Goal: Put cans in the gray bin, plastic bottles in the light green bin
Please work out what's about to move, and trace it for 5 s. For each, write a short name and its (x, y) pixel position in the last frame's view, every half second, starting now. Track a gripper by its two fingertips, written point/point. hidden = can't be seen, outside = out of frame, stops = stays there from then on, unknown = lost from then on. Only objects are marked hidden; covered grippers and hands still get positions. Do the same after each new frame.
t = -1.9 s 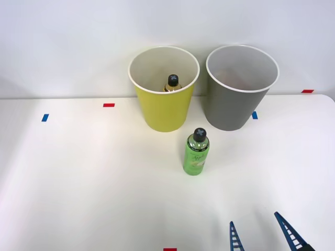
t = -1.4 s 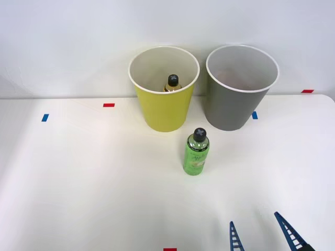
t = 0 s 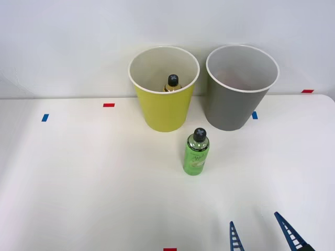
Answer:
green plastic bottle: (196, 153) (196, 153) (196, 153) (196, 153) (196, 153) (196, 153) (196, 153) (196, 152) (196, 152) (195, 151) (194, 140)
robot's right gripper: (234, 224)/(275, 215) (234, 224)/(275, 215) (233, 225)/(274, 217) (230, 223)/(271, 210) (217, 210)/(256, 195) (199, 183)/(235, 170) (186, 168)/(220, 155) (177, 152)/(209, 140) (175, 144)/(205, 133) (186, 140)/(194, 137) (189, 140)/(196, 137)

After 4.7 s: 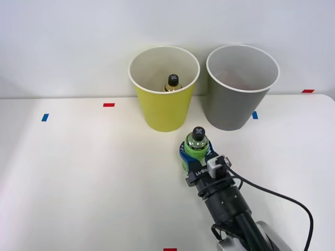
green plastic bottle: (195, 151) (193, 130) (192, 109) (186, 74) (174, 39) (162, 24) (155, 44) (152, 83) (159, 88) (160, 92) (156, 92)
robot's right gripper: (187, 140)/(193, 137) (188, 134)/(195, 131) (182, 109)/(190, 106) (178, 66)/(186, 64) (162, 18)/(171, 18) (155, 9)/(163, 8) (147, 10)/(160, 8) (130, 11)/(168, 4) (130, 5)/outside (172, 52)/(215, 47) (211, 113)/(251, 108)

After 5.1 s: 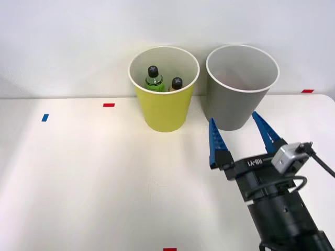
robot's right gripper: (214, 121)/(254, 116) (233, 162)/(271, 159) (245, 181)/(283, 179) (253, 187)/(292, 186) (238, 201)/(276, 198) (229, 219)/(267, 212) (222, 235)/(262, 223) (230, 235)/(273, 231) (235, 237)/(278, 234) stops

